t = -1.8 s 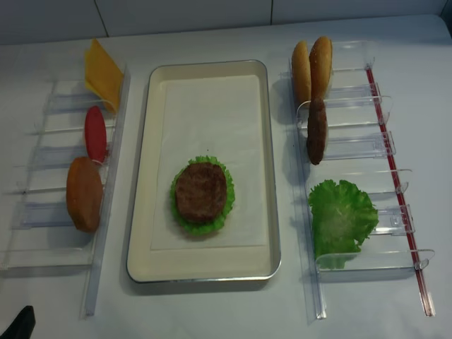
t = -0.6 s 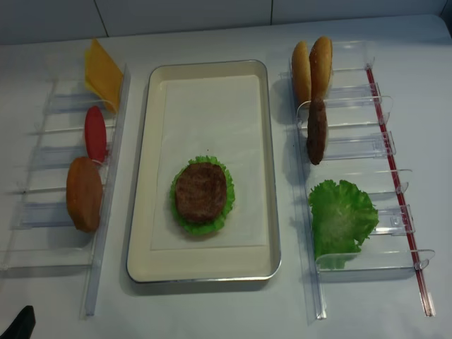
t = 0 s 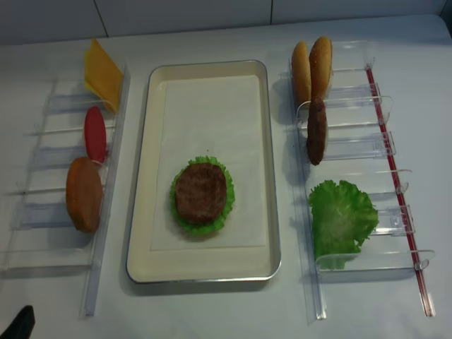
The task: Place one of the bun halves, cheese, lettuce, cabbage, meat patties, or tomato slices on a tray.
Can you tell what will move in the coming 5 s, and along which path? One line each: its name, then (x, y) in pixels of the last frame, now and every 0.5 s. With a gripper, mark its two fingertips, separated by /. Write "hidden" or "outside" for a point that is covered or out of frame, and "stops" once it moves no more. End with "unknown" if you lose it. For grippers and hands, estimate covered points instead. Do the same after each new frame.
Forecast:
orange cheese slice: (105, 75) (105, 75) (105, 75) (105, 75) (105, 75) (105, 75) (105, 75) (106, 73) (107, 69) (101, 47) (114, 54)
black gripper: (31, 307)/(28, 307) (35, 238)/(31, 235) (66, 107)/(65, 96) (75, 20)/(72, 8) (93, 26)/(90, 12) (107, 37)/(104, 21) (112, 46)/(111, 28) (112, 48)/(112, 31) (109, 49)/(111, 33) (98, 28)/(101, 15) (109, 34)/(112, 20)

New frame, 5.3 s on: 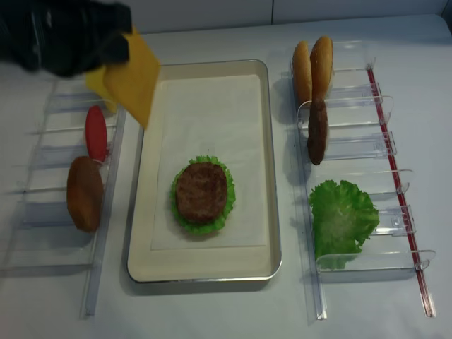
orange cheese slice: (131, 76) (178, 143) (199, 173) (201, 175) (208, 162) (210, 173) (210, 176) (209, 181) (206, 179) (203, 177) (198, 177)
black gripper: (126, 54)/(129, 38) (172, 128)/(173, 116) (193, 161)/(192, 150) (194, 162)/(195, 152) (201, 150)/(201, 140) (204, 162)/(208, 154) (203, 168)/(209, 159) (200, 173)/(207, 164) (196, 172)/(204, 162) (192, 169)/(199, 159) (186, 169)/(191, 160)

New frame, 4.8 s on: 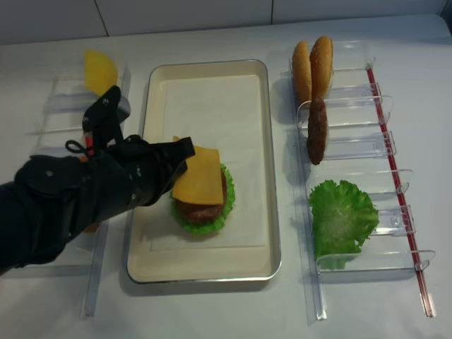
orange cheese slice: (196, 174) (199, 182) (198, 188) stops
black gripper: (184, 165)/(191, 155) (188, 175)/(195, 165) (188, 176)/(201, 159) (182, 149)/(188, 134) (178, 129)/(179, 114) outside outside outside outside (27, 322)/(23, 321) (28, 314)/(24, 313)

